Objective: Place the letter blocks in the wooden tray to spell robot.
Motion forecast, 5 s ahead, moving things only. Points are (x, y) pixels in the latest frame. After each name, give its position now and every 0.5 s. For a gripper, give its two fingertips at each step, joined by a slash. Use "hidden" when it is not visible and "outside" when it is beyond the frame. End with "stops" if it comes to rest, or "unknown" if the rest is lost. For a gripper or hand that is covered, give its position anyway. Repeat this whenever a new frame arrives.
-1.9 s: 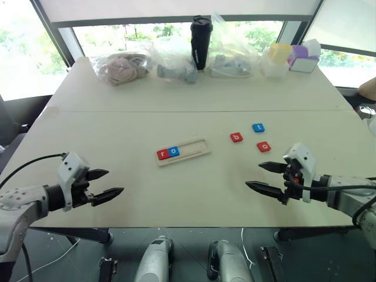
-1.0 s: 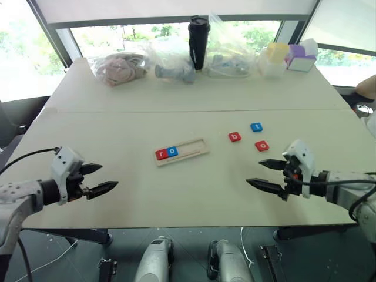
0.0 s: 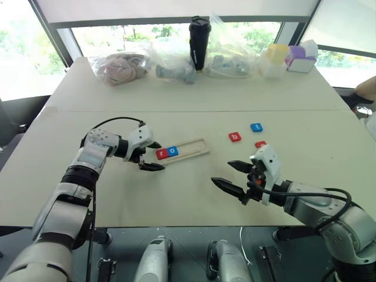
wooden tray: (182, 152) (189, 161) (196, 170) (196, 170) (196, 170) (195, 170) (193, 170) (190, 170) stops
red letter r block: (162, 154) (170, 160) (179, 166) (179, 166) (179, 166) (176, 166) (174, 166) (172, 166) stops
blue letter o block: (173, 152) (181, 159) (190, 167) (190, 167) (190, 167) (187, 167) (185, 167) (183, 167) stops
red letter b block: (234, 137) (234, 137) (234, 137) (234, 137) (234, 137) (241, 137) (254, 139) (267, 141) (255, 166) (248, 173) (249, 173)
red letter o block: (261, 146) (261, 146) (261, 146) (261, 146) (261, 146) (259, 145) (256, 144) (253, 143) stops
blue letter t block: (256, 127) (256, 127) (256, 127) (256, 127) (256, 127) (253, 126) (250, 125) (248, 125) stops
left gripper: (162, 147)/(165, 168) (170, 152)/(170, 173) (178, 157)/(176, 177) (177, 157)/(175, 179) (156, 146)/(160, 168) (147, 150)/(156, 171) (147, 153)/(158, 174) (147, 156)/(160, 177) (150, 153)/(161, 173) (149, 154)/(159, 175) (147, 157)/(158, 178)
right gripper: (227, 163)/(211, 179) (236, 161)/(219, 176) (246, 159)/(228, 174) (247, 161)/(230, 175) (254, 144)/(234, 155) (261, 134)/(242, 141) (267, 136)/(252, 142) (273, 139)/(261, 142) (265, 164)/(244, 164) (260, 168)/(242, 184) (258, 158)/(249, 180)

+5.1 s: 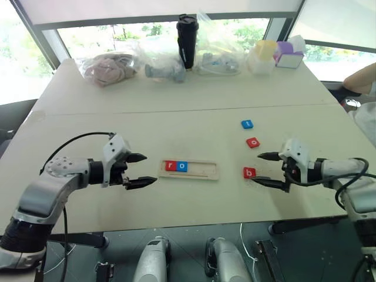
red letter b block: (250, 173) (248, 172) (240, 164) (201, 162) (196, 166) (193, 166) stops
red letter o block: (253, 142) (251, 142) (251, 142) (251, 142) (251, 142) (251, 142) hidden (251, 142) (252, 141) (264, 140) (250, 169)
right gripper: (257, 156)/(250, 179) (251, 166)/(247, 181) (244, 159)/(241, 171) (205, 156)/(203, 168) (200, 160)/(198, 172) (195, 153)/(193, 178) (217, 120)/(207, 142) (260, 128)/(242, 142) (257, 136)/(243, 140) (269, 137)/(254, 138) (256, 166)/(243, 165)

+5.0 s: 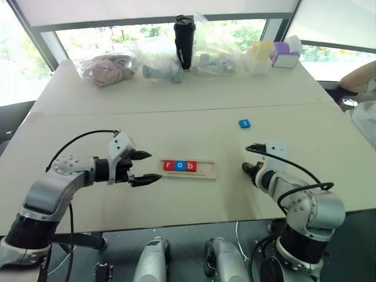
red letter o block: (250, 169) (248, 172) (247, 170) (246, 170) (218, 163) (205, 165) (203, 166) (205, 166) (205, 167) (204, 166) (202, 166)
right gripper: (256, 166)/(243, 165) (267, 139)/(250, 160) (249, 158)/(243, 181) (248, 164)/(243, 177) (220, 158)/(217, 170) (206, 159)/(204, 171) (204, 159)/(202, 172) (208, 149)/(204, 172) (221, 132)/(213, 155) (220, 142)/(213, 165) (233, 128)/(224, 145)

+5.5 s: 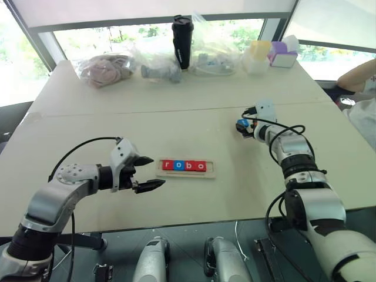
blue letter t block: (243, 123) (243, 122) (262, 126) (251, 161) (251, 161) (251, 161) (239, 163) (221, 165) (214, 166) (208, 166) (207, 166)
left gripper: (154, 160)/(166, 181) (152, 161)/(164, 182) (152, 162)/(164, 182) (154, 158)/(164, 179) (155, 160)/(165, 182) (155, 163)/(165, 185) (153, 163)/(163, 185) (151, 164)/(161, 186) (150, 165)/(160, 188) stops
right gripper: (247, 115)/(236, 125) (248, 119)/(238, 123) (268, 123)/(256, 126) (259, 159)/(239, 159) (256, 157)/(243, 163) (254, 155)/(246, 167) (241, 158)/(237, 169) (222, 159)/(220, 172) (215, 160)/(214, 172) (210, 160)/(209, 172) (207, 147)/(207, 165)

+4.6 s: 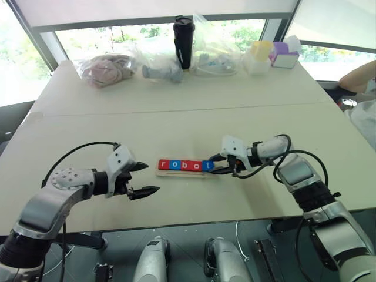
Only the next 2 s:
left gripper: (149, 166)/(160, 187) (149, 166)/(160, 187) (149, 167)/(161, 187) (146, 164)/(158, 185) (136, 166)/(149, 186)
right gripper: (209, 160)/(208, 172) (207, 143)/(207, 164) (215, 135)/(209, 153) (222, 124)/(213, 142) (237, 120)/(225, 139)

